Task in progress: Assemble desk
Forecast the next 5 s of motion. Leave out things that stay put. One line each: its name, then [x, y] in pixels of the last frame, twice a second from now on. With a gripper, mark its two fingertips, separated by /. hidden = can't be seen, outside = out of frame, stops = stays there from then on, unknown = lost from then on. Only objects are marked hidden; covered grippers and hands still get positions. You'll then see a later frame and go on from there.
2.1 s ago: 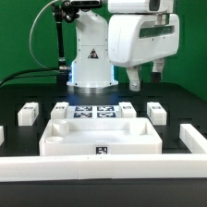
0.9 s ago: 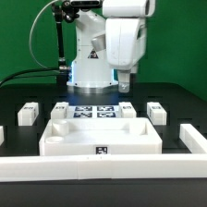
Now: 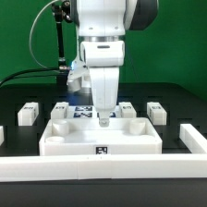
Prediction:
white square tabletop: [101, 137] [101, 137] [101, 140] [101, 140] [102, 141] [122, 144] [123, 144] [126, 144] [138, 144] stops
gripper: [103, 124]/[102, 114] [102, 130]/[101, 120] [101, 126]/[101, 124] [101, 125]/[101, 125] [100, 127]/[100, 126] [118, 130]/[118, 129] [118, 130]/[118, 129] [124, 129]/[124, 128] [132, 130]/[131, 129] [132, 136]/[129, 125] [133, 137]/[128, 124]

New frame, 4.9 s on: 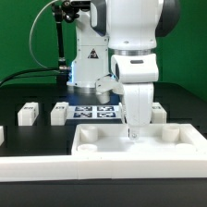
gripper: [133, 137]/[128, 124] [133, 137]/[128, 123] [145, 120]/[148, 109] [144, 116]/[158, 107] [154, 113]/[180, 108] [152, 111]/[180, 107] [149, 106]/[177, 104] [148, 109]/[176, 108] [147, 115]/[175, 113] [149, 115]/[174, 115] [156, 115]/[168, 115]

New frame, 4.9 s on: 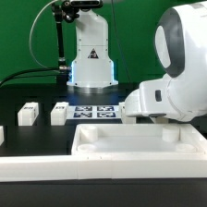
white table leg: [158, 113] [159, 104] [160, 94] [164, 86] [171, 71] [185, 65] [190, 72] [190, 76] [188, 86] [191, 94] [196, 101]
gripper: [156, 115]/[168, 115] [156, 114]/[168, 113] [156, 81]/[170, 80] [161, 82]/[175, 80] [166, 49]/[181, 48] [172, 44]/[188, 42] [178, 41]/[195, 39] [178, 40]/[195, 40] [179, 43]/[196, 43] [178, 56]/[195, 56] [186, 66]/[201, 66]

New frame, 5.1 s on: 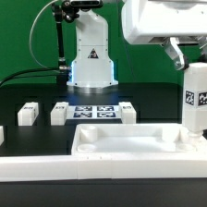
white table leg: [197, 103] [191, 106] [191, 109] [188, 108] [184, 108] [186, 112] [188, 116] stops
gripper: [186, 67]/[202, 67] [177, 73]/[193, 72] [179, 74]/[195, 73] [178, 74]/[193, 73] [174, 73]/[189, 73] [180, 73]/[195, 73] [178, 82]/[193, 82] [180, 84]/[195, 84] [176, 85]/[199, 84] [171, 85]/[204, 84] [174, 83]/outside

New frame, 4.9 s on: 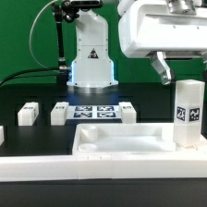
gripper: [173, 82]/[205, 81] [178, 88]/outside [176, 92]/outside [182, 91]/[200, 88] [181, 90]/[201, 89] [177, 91]/[195, 91] [178, 90]/[190, 92] [187, 89]/[194, 91] [183, 91]/outside [179, 93]/outside [172, 100]/outside

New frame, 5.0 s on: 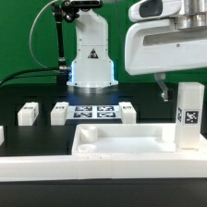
gripper: [172, 100]/outside [181, 99]/[202, 98] [180, 98]/[196, 99] [185, 98]/[196, 100] [175, 99]/outside [168, 102]/outside [179, 104]/[200, 101] [179, 103]/[197, 103] [184, 102]/[194, 105] [175, 102]/[204, 105] [168, 104]/outside

